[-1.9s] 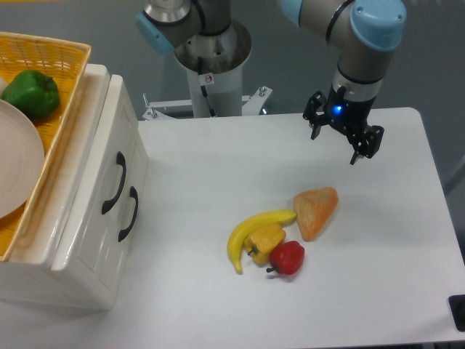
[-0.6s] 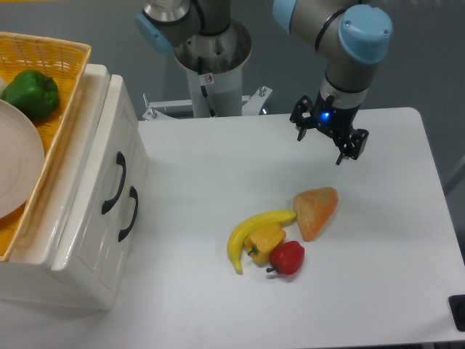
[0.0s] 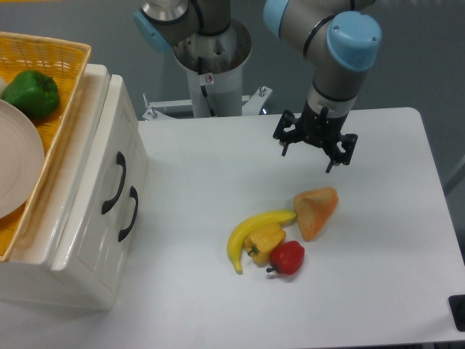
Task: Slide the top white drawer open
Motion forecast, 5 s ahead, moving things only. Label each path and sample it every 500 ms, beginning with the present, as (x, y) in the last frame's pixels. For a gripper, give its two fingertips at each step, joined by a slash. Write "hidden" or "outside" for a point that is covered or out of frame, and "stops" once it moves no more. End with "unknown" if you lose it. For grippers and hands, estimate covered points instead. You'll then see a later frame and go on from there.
gripper: (326, 168)/(286, 154) (309, 179)/(268, 166) (277, 185)/(235, 178) (243, 188)/(201, 182) (218, 188)/(175, 180) (197, 192)/(155, 183) (181, 193)/(139, 183) (175, 193)/(133, 185) (166, 195)/(124, 186) (164, 196)/(122, 186) (164, 194)/(122, 183)

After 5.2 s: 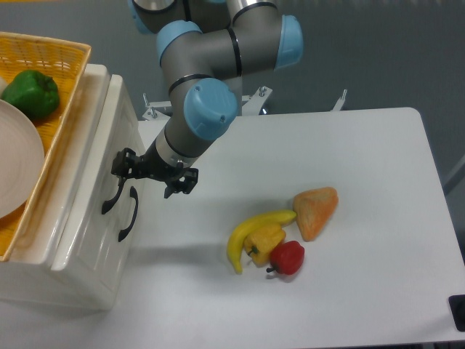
gripper: (164, 193)/(122, 182) (164, 193)/(122, 182) (161, 193)/(120, 181) (161, 193)/(119, 182) (160, 193)/(118, 182) (160, 195)/(119, 183) (164, 196)/(122, 185) (168, 196)/(126, 185) (171, 197)/(129, 187) (176, 198)/(134, 188) (182, 197)/(140, 186)

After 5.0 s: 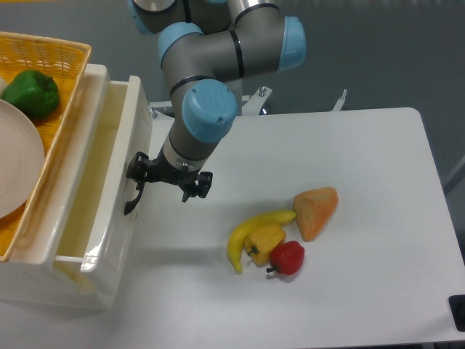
white drawer with black handle: (105, 181) (108, 182) (111, 182) (114, 182) (115, 182) (115, 182) (116, 182) (117, 182) (119, 182) (121, 183) (124, 183)
gripper: (182, 197)/(140, 186) (190, 198)/(148, 187) (200, 199)/(158, 187) (206, 200)/(164, 189) (207, 200)/(165, 189) (206, 201)/(165, 189) (206, 201)/(164, 189) (212, 200)/(170, 189) (213, 200)/(171, 188) (224, 200)/(182, 188) (231, 199)/(189, 188)

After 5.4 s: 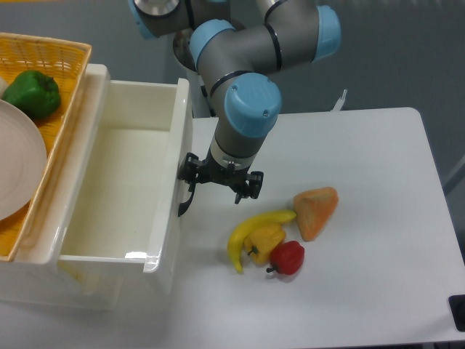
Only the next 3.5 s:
gripper: (234, 199)/(192, 188) (242, 198)/(200, 188) (242, 199)/(200, 189) (241, 198)/(199, 189) (245, 196)/(203, 186) (260, 194)/(218, 186) (284, 196)/(241, 189) (300, 198)/(259, 182)

